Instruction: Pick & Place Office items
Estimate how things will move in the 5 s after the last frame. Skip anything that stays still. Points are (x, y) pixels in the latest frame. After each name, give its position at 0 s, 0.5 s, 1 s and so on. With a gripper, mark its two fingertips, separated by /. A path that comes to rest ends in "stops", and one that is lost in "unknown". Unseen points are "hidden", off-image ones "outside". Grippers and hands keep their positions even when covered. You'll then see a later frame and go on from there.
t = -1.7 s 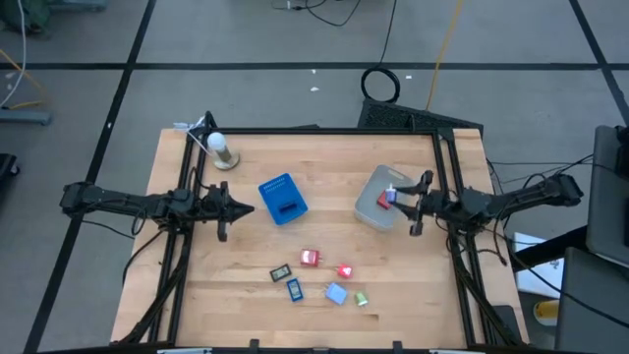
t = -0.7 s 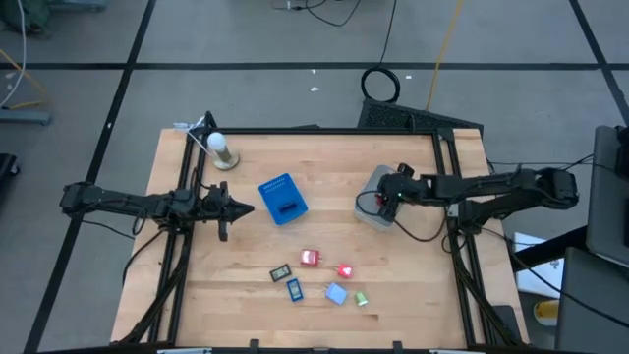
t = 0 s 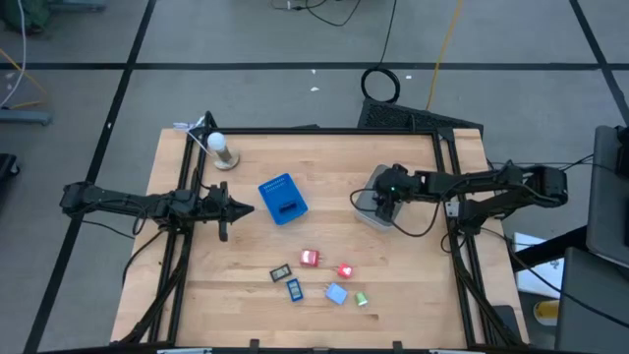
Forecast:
robot's left gripper: (254, 209)/(254, 209) (254, 209)/(254, 209) (254, 211)/(254, 211) (254, 211)/(254, 211) (254, 212)/(254, 213) (254, 215)/(254, 215) (262, 239)/(262, 239) (277, 261)/(279, 268) (275, 258)/(282, 279) (276, 258)/(281, 276) (278, 270)/(278, 274)
robot's right gripper: (372, 197)/(376, 186) (367, 201)/(369, 189) (391, 207)/(390, 200) (392, 209)/(392, 209) (393, 206)/(393, 206) (400, 200)/(400, 200) stops

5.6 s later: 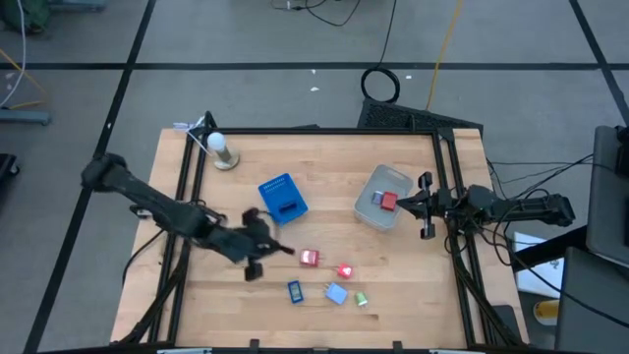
black rectangular stamp: (286, 250) (259, 221) (243, 206) (238, 196) (258, 184) hidden hidden hidden (281, 199) stops
robot's left gripper: (279, 245)/(280, 249) (251, 219)/(252, 222) (242, 208)/(243, 211) (237, 199)/(238, 202) (254, 188)/(256, 190) (275, 191)/(276, 194) (274, 196)/(275, 198) (274, 197)/(277, 203) (282, 190)/(285, 198) (266, 206)/(266, 207) (251, 198)/(251, 198)

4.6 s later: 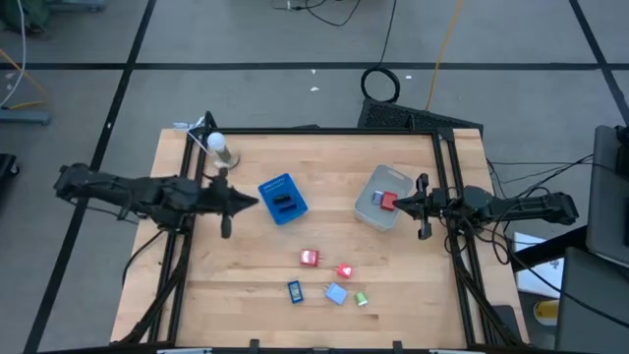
robot's right gripper: (394, 203)/(394, 202) (394, 203)/(394, 202) (394, 203)/(394, 202) (394, 203)/(394, 202) (394, 203)/(394, 203) (389, 204)/(389, 204) (361, 239)/(360, 237) (353, 281)/(341, 265) (347, 280)/(332, 266) stops

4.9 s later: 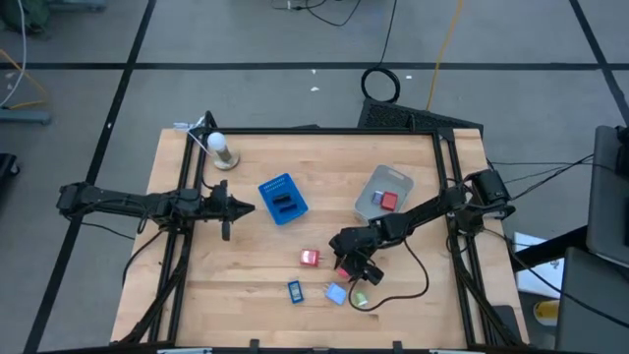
small pink charger plug: (344, 270) (353, 257) (362, 244) (388, 221) (393, 205) (388, 190) (386, 197) (387, 200) (387, 202) (388, 199) (390, 196)
robot's right gripper: (346, 281)/(333, 269) (342, 273)/(333, 262) (355, 258)/(347, 244) (389, 222)/(386, 207) (395, 215)/(394, 200) (378, 190)/(384, 178) (383, 188)/(389, 178) (382, 195)/(387, 184) (380, 198)/(387, 184) (378, 200)/(388, 182) (375, 197)/(383, 178)

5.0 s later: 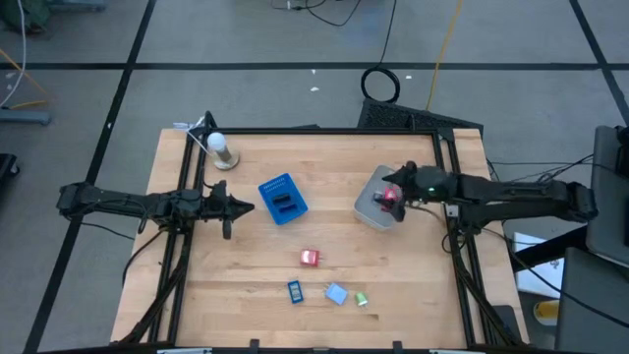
robot's left gripper: (255, 207)/(255, 208) (254, 207)/(254, 209) (254, 206)/(254, 207) (254, 206)/(254, 207) (255, 212)/(255, 212) (271, 243)/(271, 243) (289, 272)/(289, 281) (302, 278)/(293, 292) (302, 280)/(290, 292) (305, 284)/(291, 293) (301, 271)/(290, 282)
robot's right gripper: (375, 197)/(383, 178) (408, 185)/(408, 177) (401, 184)/(402, 184) (399, 187)/(399, 187) (398, 188)/(398, 188) (397, 193)/(397, 193) stops

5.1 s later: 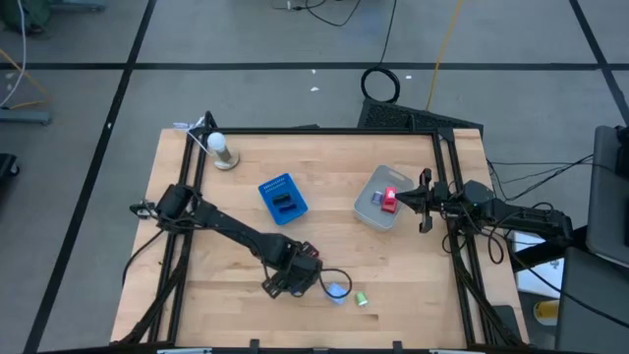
blue rectangular stamp: hidden hidden hidden hidden hidden hidden hidden hidden (268, 257) (247, 214) (235, 191)
robot's left gripper: (302, 269)/(290, 280) (301, 275)/(287, 285) (303, 274)/(288, 281) (305, 274)/(291, 282) (303, 277)/(288, 284) (303, 275)/(289, 283) (297, 279)/(289, 284) (289, 282)/(286, 284) (276, 258)/(274, 261) (251, 206)/(251, 209) (242, 194)/(243, 197)

